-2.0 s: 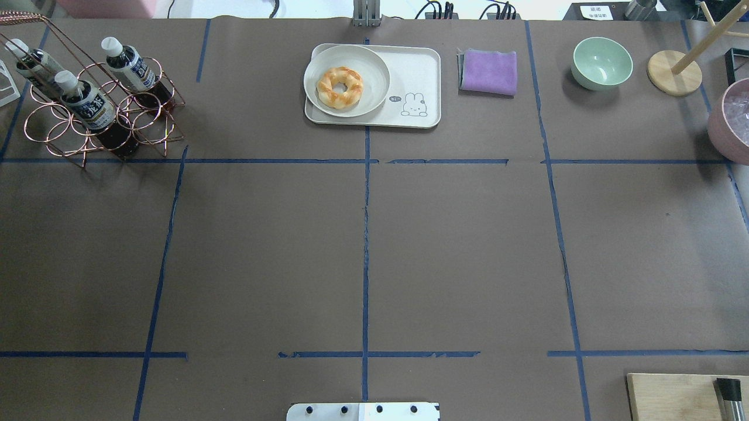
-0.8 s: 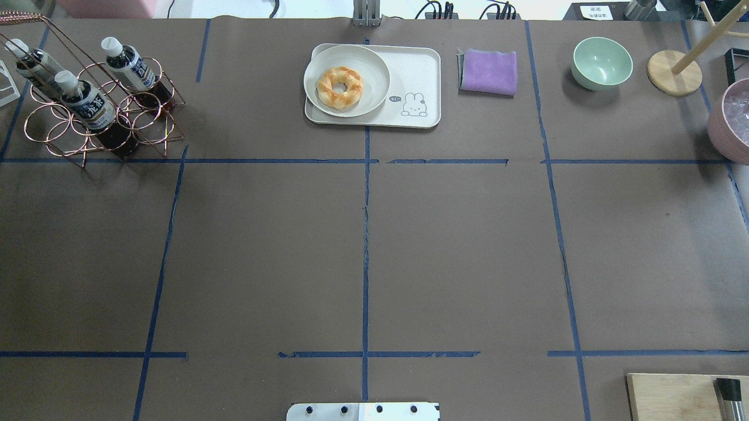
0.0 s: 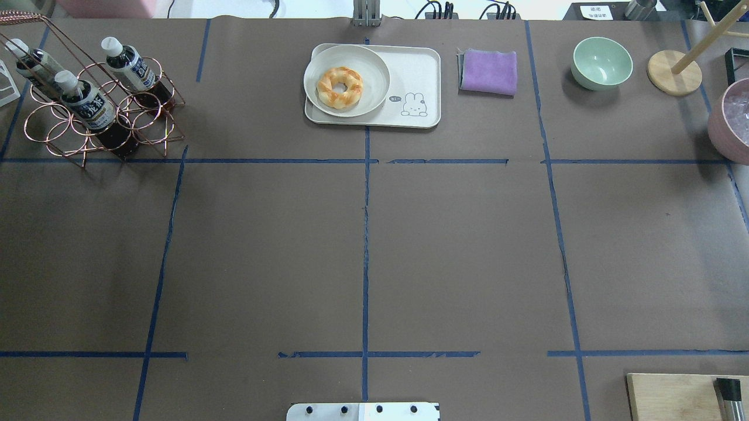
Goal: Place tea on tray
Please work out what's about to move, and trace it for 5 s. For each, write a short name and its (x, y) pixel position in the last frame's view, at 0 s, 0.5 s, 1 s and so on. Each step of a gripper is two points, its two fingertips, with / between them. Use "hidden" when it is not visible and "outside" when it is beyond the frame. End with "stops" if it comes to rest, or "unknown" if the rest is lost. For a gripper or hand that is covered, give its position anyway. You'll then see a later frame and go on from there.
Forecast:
robot's left gripper: outside outside/(46, 102) (33, 103)/(83, 105) (55, 97)/(95, 99) (53, 97)/(92, 99) (46, 84)/(85, 85) (52, 75)/(90, 75) (48, 68)/(85, 69) (47, 71)/(83, 72) (52, 77)/(84, 78) (56, 77)/(83, 77)

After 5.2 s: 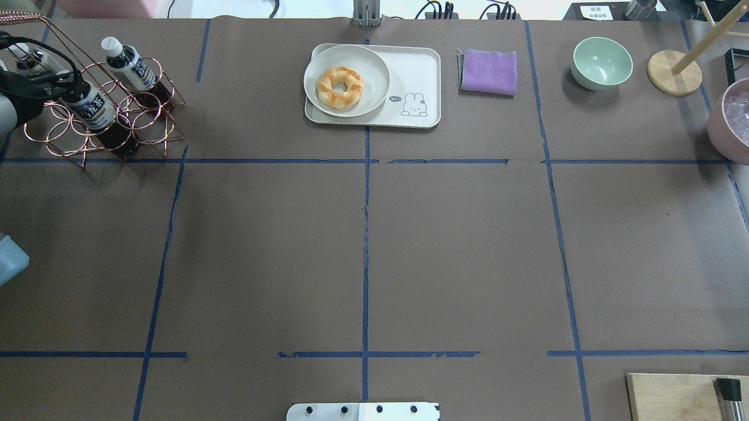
dark tea bottle with white cap: (98, 116) (96, 116) (85, 110) (75, 105) (71, 101) (60, 94) (46, 91) (25, 97) (31, 98) (95, 107) (158, 116)
robot's left gripper: (57, 77)/(83, 77) (61, 77)/(79, 77) (56, 69)/(74, 70) (42, 63)/(60, 65) (40, 55)/(58, 58) (27, 46)/(46, 48) outside/(15, 42) outside outside outside/(7, 37) (63, 63)/(81, 61)

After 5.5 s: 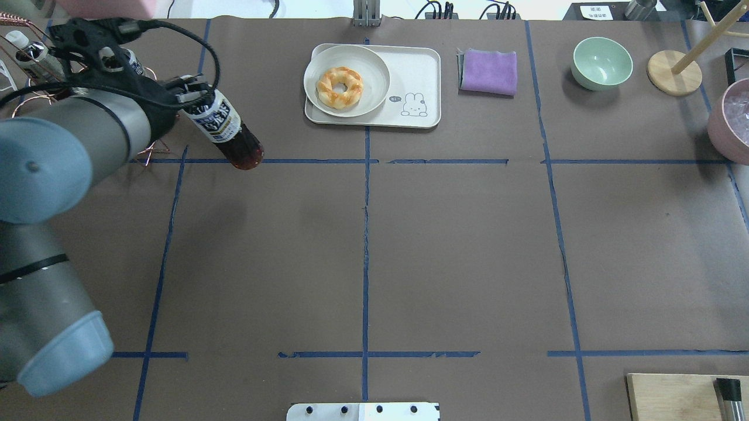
dark tea bottle with white cap: (220, 125) (296, 148) (348, 164) hidden (364, 175) stops
robot's left gripper: (187, 85)/(207, 83) (296, 119)/(315, 117) (340, 138)/(359, 136) (348, 146)/(368, 145) (332, 147)/(384, 142) (273, 151)/(330, 148) (157, 165)/(213, 169) outside/(45, 156) outside outside outside
robot's right gripper: outside outside outside outside outside outside outside outside outside outside (703, 126)/(745, 119)

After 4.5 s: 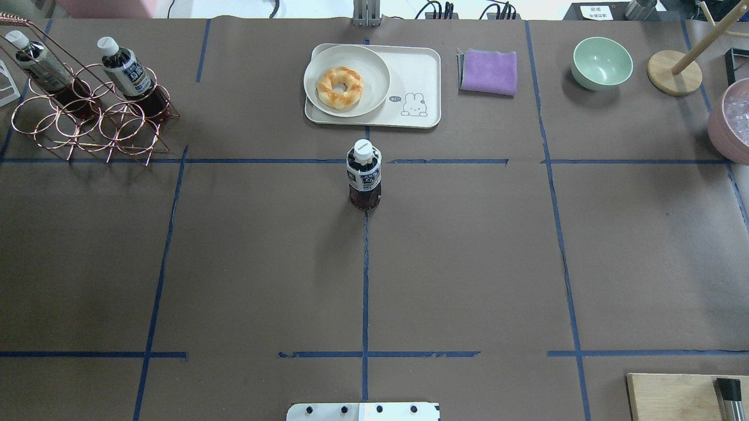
dark tea bottle with white cap: (364, 175) (364, 175) (364, 175) (364, 175) (364, 175) (364, 175) (364, 175) (364, 175) (364, 175) (364, 167) (376, 123)
robot's right gripper: outside (702, 126)/(744, 118) (544, 113)/(590, 112) (428, 124)/(481, 128) (365, 132)/(418, 134) (349, 143)/(396, 142) (338, 146)/(381, 145) (343, 150)/(377, 149) (347, 151)/(373, 150) (353, 150)/(371, 149) (365, 100)/(384, 100)

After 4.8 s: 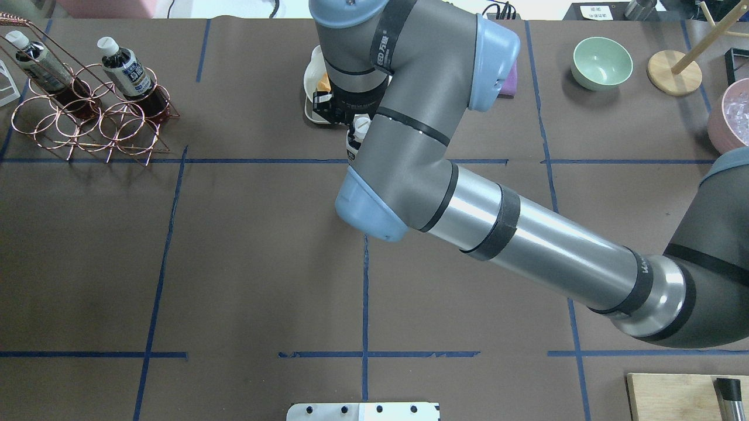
dark tea bottle with white cap: (364, 151) (389, 99) (411, 63) (423, 66) stops
robot's right gripper: (354, 129)/(373, 128) (384, 58)/(403, 58) (405, 28)/(422, 28) (418, 34)/(434, 33) (414, 38)/(431, 38) (409, 40)/(431, 40) (403, 6)/(450, 9) outside (673, 67)/(715, 52) outside outside

